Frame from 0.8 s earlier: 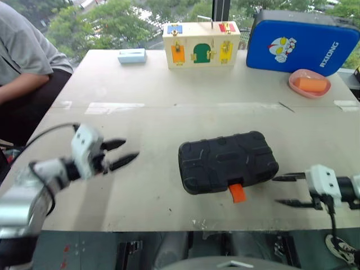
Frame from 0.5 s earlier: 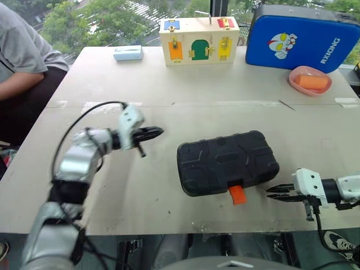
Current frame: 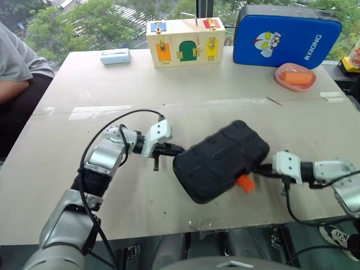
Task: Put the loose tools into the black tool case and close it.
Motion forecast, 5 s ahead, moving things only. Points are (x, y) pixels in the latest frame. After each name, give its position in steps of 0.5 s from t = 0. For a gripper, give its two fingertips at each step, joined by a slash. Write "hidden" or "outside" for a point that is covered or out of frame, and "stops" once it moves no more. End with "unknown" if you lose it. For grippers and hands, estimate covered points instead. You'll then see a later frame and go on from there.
black tool case with orange latch: (220, 161) (228, 159) (229, 158) (229, 158) (226, 158) (226, 159) (228, 160) (228, 160) (229, 160) (227, 158) (225, 159)
left gripper: (185, 153)/(184, 150) (192, 156)/(191, 154) (220, 150)/(219, 147) (231, 147)/(230, 144) (232, 146)/(231, 144) (234, 147)/(233, 144) (233, 150)/(233, 147) (231, 153)/(230, 150) stops
right gripper: (253, 171)/(253, 168) (263, 144)/(264, 140) (262, 156)/(263, 153) (260, 163)/(260, 160) (256, 158)/(257, 154) (258, 153)/(259, 150) (259, 156)/(260, 152) (262, 160)/(262, 157) (266, 164)/(268, 161) (257, 167)/(258, 163) (254, 168)/(255, 160)

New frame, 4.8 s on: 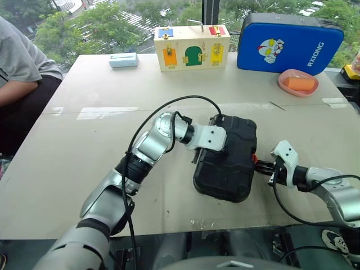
left gripper: (228, 153)/(228, 150) (228, 154)/(228, 151) (228, 156)/(228, 153) (226, 155)/(226, 152) (227, 155)/(226, 152) (228, 155)/(228, 152) (230, 155)/(229, 152) (232, 155)/(232, 152) (235, 156)/(234, 153) (237, 156)/(237, 153) (240, 156)/(239, 153)
right gripper: (253, 167)/(254, 163) (256, 170)/(258, 156) (260, 173)/(261, 149) (252, 170)/(254, 153) (253, 170)/(254, 158) (258, 170)/(259, 159) (265, 170)/(265, 158) (266, 170)/(266, 159) (259, 168)/(260, 164) (252, 164)/(253, 160) (246, 160)/(246, 157)

